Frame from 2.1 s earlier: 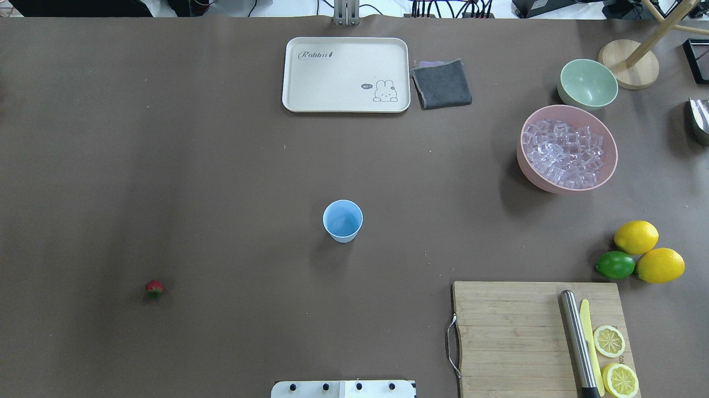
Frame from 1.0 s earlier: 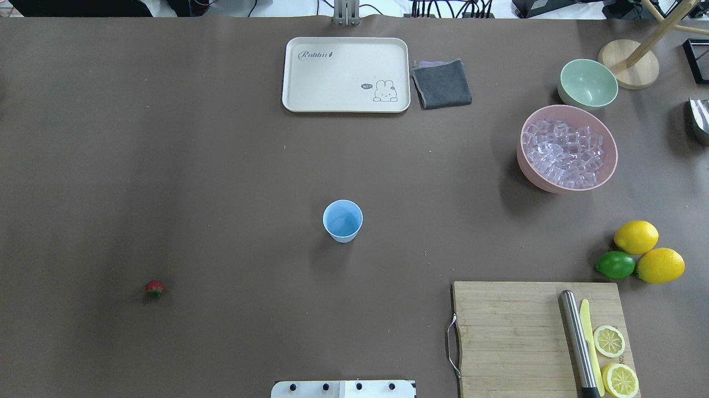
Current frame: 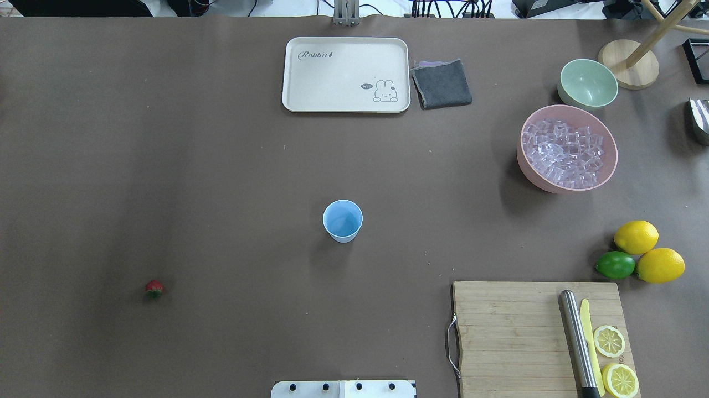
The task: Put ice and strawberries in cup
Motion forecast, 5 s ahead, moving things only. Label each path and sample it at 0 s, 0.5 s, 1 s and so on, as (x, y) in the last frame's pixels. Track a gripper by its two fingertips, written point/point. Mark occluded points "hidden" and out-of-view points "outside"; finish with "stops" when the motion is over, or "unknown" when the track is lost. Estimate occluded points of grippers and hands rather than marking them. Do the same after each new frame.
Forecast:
robot's right gripper: outside outside outside outside outside outside (649, 108)/(699, 112) (562, 126)/(608, 130) (543, 139)/(588, 142) stops

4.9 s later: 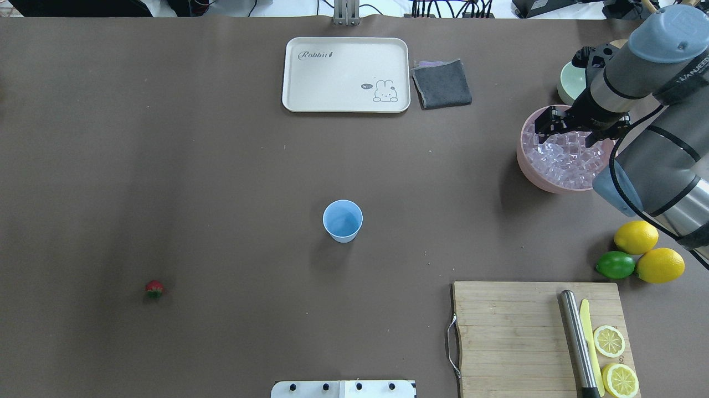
clear ice cube: (547, 150) (547, 150) (547, 150) (547, 150) (546, 147) (544, 141) (542, 136) (472, 160) (392, 188) (345, 209) hidden
robot's right gripper: (542, 140)/(585, 143) (539, 141)/(580, 144) (538, 142)/(580, 146) (537, 147)/(578, 151) (537, 152)/(568, 156) (550, 148)/(563, 150) (540, 137)/(553, 139) (441, 125)/(454, 129) (347, 176)/(361, 179) (339, 207)/(353, 209) (331, 207)/(357, 212)

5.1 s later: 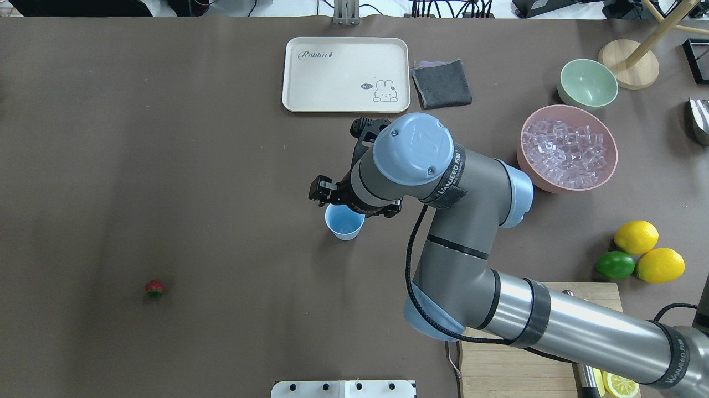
robot's right gripper: (325, 203)/(362, 211) (379, 137)/(423, 145) (525, 98)/(568, 92) (553, 118)/(591, 111) (540, 140)/(576, 134) (540, 152)/(573, 147) (539, 155)/(572, 149) (536, 156)/(567, 151) (537, 158)/(569, 153) (539, 158)/(561, 155) (537, 152)/(559, 149)

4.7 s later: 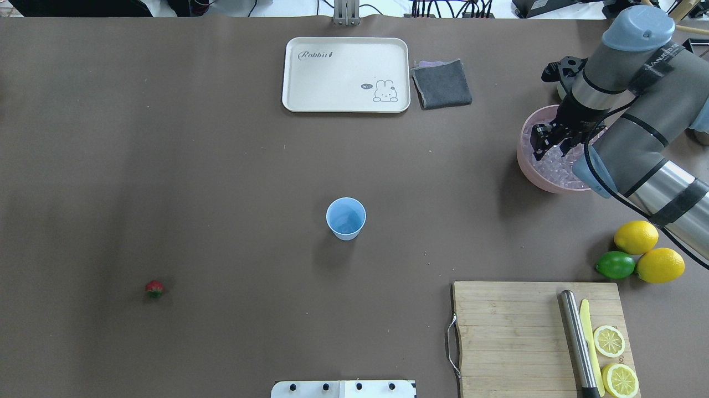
clear ice cube: (553, 155) (565, 139) (563, 121) (531, 100) (462, 116) (388, 166) (369, 192) (359, 209) (348, 216) (341, 220) (341, 220)
robot's right gripper: (538, 157)/(559, 153) (540, 144)/(561, 142) (576, 122)/(597, 119) (559, 84)/(581, 82) (442, 114)/(467, 118) (358, 174)/(383, 178) (347, 199)/(372, 202) (339, 212)/(364, 215) (334, 213)/(361, 215) (326, 203)/(371, 208) (381, 177)/(427, 184)

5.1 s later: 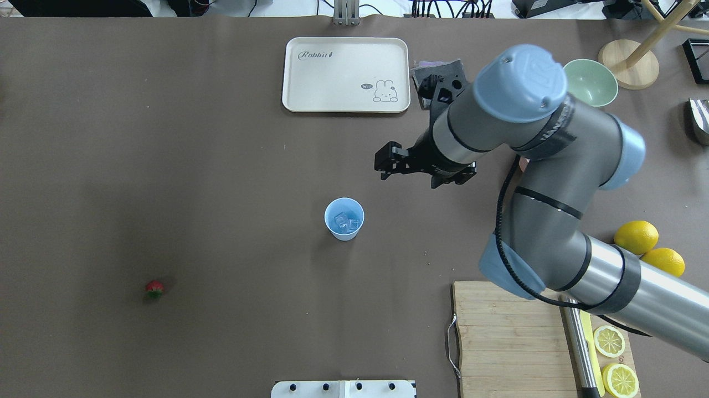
robot's left gripper: outside (8, 101)/(49, 107) (89, 182)/(130, 185) (134, 237)/(177, 239) (142, 260)/(184, 264) (132, 269)/(174, 274) (133, 278)/(175, 283) (141, 284)/(174, 288) (140, 286)/(153, 288) (149, 252)/(162, 253) (240, 180)/(255, 180)
robot's right gripper: (397, 165)/(442, 172) (454, 132)/(499, 135) (486, 122)/(530, 125) (490, 121)/(535, 124) (492, 122)/(536, 125) (493, 123)/(538, 127) stops

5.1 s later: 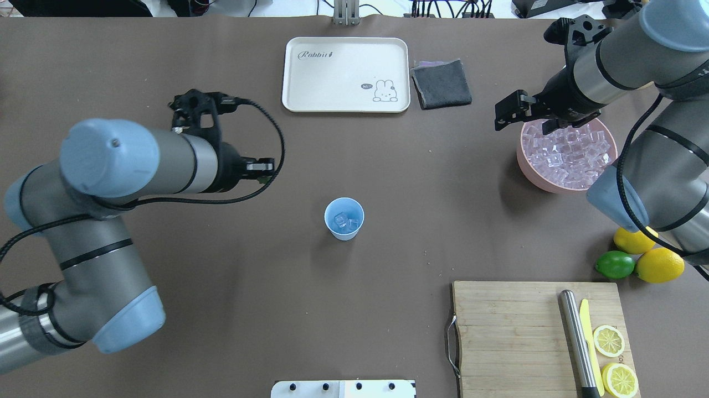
robot's left gripper: (266, 167)/(281, 166) (323, 167)/(339, 166) (340, 195)/(355, 195) (344, 204)/(359, 205) (328, 206)/(359, 206) (286, 152)/(332, 152) (242, 91)/(287, 92) (144, 64)/(188, 71) outside outside outside
robot's right gripper: (496, 127)/(540, 130) (495, 125)/(539, 128) (495, 123)/(539, 127) (498, 120)/(542, 124) (498, 119)/(542, 123) (494, 116)/(539, 119) (491, 117)/(535, 121) (490, 120)/(534, 123) (524, 105)/(569, 108) (684, 94)/outside outside

